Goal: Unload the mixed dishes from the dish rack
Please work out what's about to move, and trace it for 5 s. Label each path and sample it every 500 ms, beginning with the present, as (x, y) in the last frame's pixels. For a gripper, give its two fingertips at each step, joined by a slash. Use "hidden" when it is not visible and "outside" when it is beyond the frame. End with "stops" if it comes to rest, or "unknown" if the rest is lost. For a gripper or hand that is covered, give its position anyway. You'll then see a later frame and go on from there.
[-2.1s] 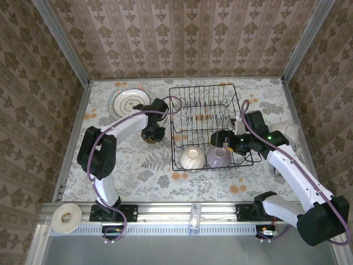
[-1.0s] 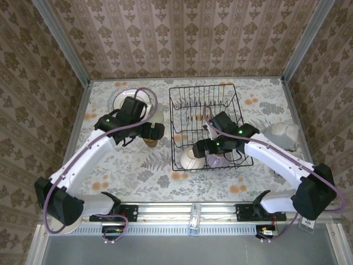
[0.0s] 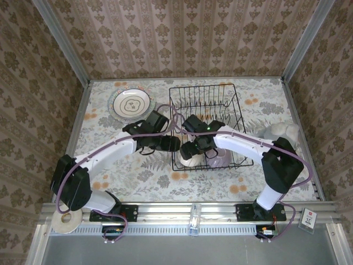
cream bowl: (191, 156) (201, 142) (207, 138) (207, 138) (207, 138) (205, 138) (203, 138) (204, 137) (206, 135) (208, 134) (209, 133)
robot's left gripper: (166, 145)/(177, 146) (167, 147)/(178, 148) (166, 137)/(182, 140) (185, 124)/(201, 130) (194, 135)/(209, 137) (191, 137)/(206, 137) (191, 137)/(206, 136) (187, 137)/(204, 135) (190, 140)/(206, 135) (194, 138)/(207, 132) (198, 135)/(210, 129)
robot's right gripper: (187, 154)/(200, 148) (200, 136)/(213, 134) (208, 134)/(222, 134) (219, 133)/(237, 137) (214, 135)/(229, 141) (210, 134)/(224, 141) (207, 132)/(220, 140) (208, 131)/(216, 137) (213, 131)/(218, 136) (215, 130)/(219, 135) (218, 128)/(221, 132)

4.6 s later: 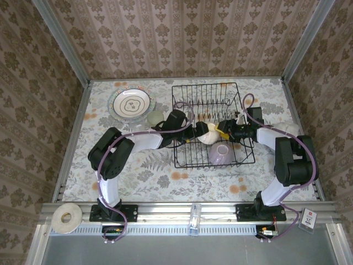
cream bowl: (208, 134) (209, 133) (210, 132) (211, 132) (211, 133) (210, 132) (210, 126) (206, 119) (199, 114) hidden (111, 141)
robot's left gripper: (195, 137)/(208, 131) (202, 137)/(214, 131) (205, 138)/(212, 134) (208, 137)/(213, 135) (213, 135)/(215, 134) (217, 133)/(217, 132) (217, 132)/(218, 132) (216, 125)/(217, 126) (184, 121)/(185, 121) (122, 127)/(124, 127) (124, 136)/(125, 136)
robot's right gripper: (216, 129)/(220, 134) (218, 128)/(221, 132) (218, 128)/(221, 132) (219, 129)/(222, 134) (220, 129)/(223, 134) (220, 131)/(223, 136) (222, 128)/(227, 135) (226, 120)/(235, 129) (226, 123)/(237, 133) (226, 126)/(237, 137) (226, 129)/(237, 139)

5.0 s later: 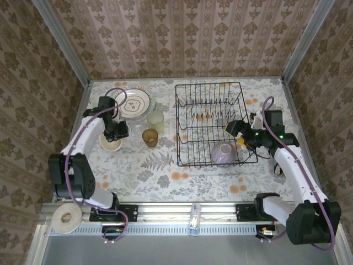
cream bowl: (111, 141) (112, 135) (113, 129) (113, 124) (113, 123) (112, 125) stops
lavender bowl: (224, 153) (224, 153) (224, 153) (224, 153) (224, 153) (224, 153) (224, 153) (224, 153) (222, 151) (216, 144) (214, 140)
robot's left gripper: (124, 136)/(125, 136) (124, 133)/(125, 133) (125, 127)/(126, 127) (125, 121)/(126, 121) (125, 120)/(126, 120) (122, 129)/(124, 128) (118, 124)/(124, 123) (103, 110)/(123, 107) (143, 117)/(159, 121) (172, 138)/(186, 143) (178, 139)/(194, 145)
robot's right gripper: (226, 129)/(237, 139) (226, 131)/(237, 141) (226, 131)/(237, 141) (226, 132)/(238, 141) (226, 132)/(238, 141) (226, 131)/(238, 141) (226, 131)/(238, 141) (226, 137)/(241, 147) (219, 153)/(238, 156) (213, 145)/(227, 147) (209, 133)/(228, 135)

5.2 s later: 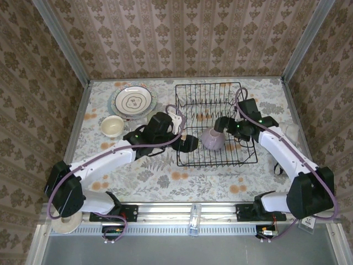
lavender bowl: (213, 139) (213, 138) (212, 137) (212, 136) (211, 133) (211, 132) (211, 131) (212, 131) (215, 131) stops
robot's left gripper: (182, 137)/(197, 142) (190, 140)/(205, 143) (194, 139)/(209, 141) (195, 141)/(211, 141) (197, 138)/(212, 136) (200, 137)/(214, 135) (205, 136)/(215, 134) (208, 134)/(215, 133) (216, 135)/(221, 134) (224, 132)/(225, 132) (224, 132)/(225, 132)
robot's right gripper: (217, 127)/(235, 133) (215, 134)/(228, 141) (216, 134)/(225, 140) (218, 132)/(224, 137) (219, 130)/(224, 135) (220, 130)/(223, 133) (221, 129)/(224, 132) (223, 128)/(225, 131) (226, 130)/(228, 132) (228, 131)/(231, 134) (228, 135)/(231, 138)

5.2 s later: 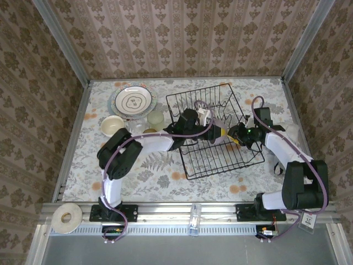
lavender bowl: (217, 132) (194, 107) (120, 111) (106, 121) (105, 124) (108, 124) (110, 125) (111, 124) hidden (111, 124) (111, 124)
robot's left gripper: (224, 132)/(224, 132) (204, 113)/(204, 113) (123, 114)/(123, 114) (115, 123)/(115, 123) (117, 119)/(118, 119) (118, 121)/(119, 120) (120, 122)/(122, 121) (109, 115)/(126, 112) (109, 113)/(128, 108) (151, 130)/(170, 133) (171, 146)/(185, 150)
robot's right gripper: (228, 135)/(231, 138) (227, 134)/(234, 140) (225, 130)/(235, 138) (226, 136)/(238, 145) (226, 142)/(238, 151) (226, 142)/(238, 152) (225, 142)/(238, 152) (225, 142)/(237, 152) (226, 142)/(238, 152) (233, 136)/(248, 146) (248, 133)/(265, 145)

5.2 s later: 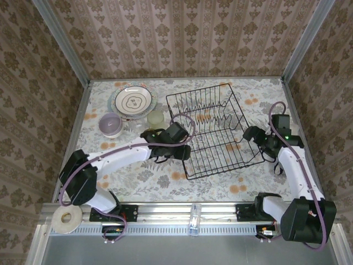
robot's left gripper: (174, 151)/(186, 153) (175, 145)/(180, 146) (171, 138)/(177, 138) (167, 129)/(182, 130) (138, 130)/(157, 129) (106, 134)/(128, 132) (99, 140)/(121, 137) (97, 137)/(118, 133) (100, 133)/(119, 130) (100, 131)/(120, 128) (102, 128)/(122, 126)
robot's right gripper: (247, 136)/(264, 147) (237, 137)/(252, 148) (229, 136)/(243, 146) (232, 134)/(247, 145) (233, 134)/(248, 145) (238, 133)/(252, 143) (253, 132)/(269, 144) (253, 134)/(270, 143) (254, 131)/(271, 140) (255, 132)/(273, 141) (256, 132)/(275, 141)

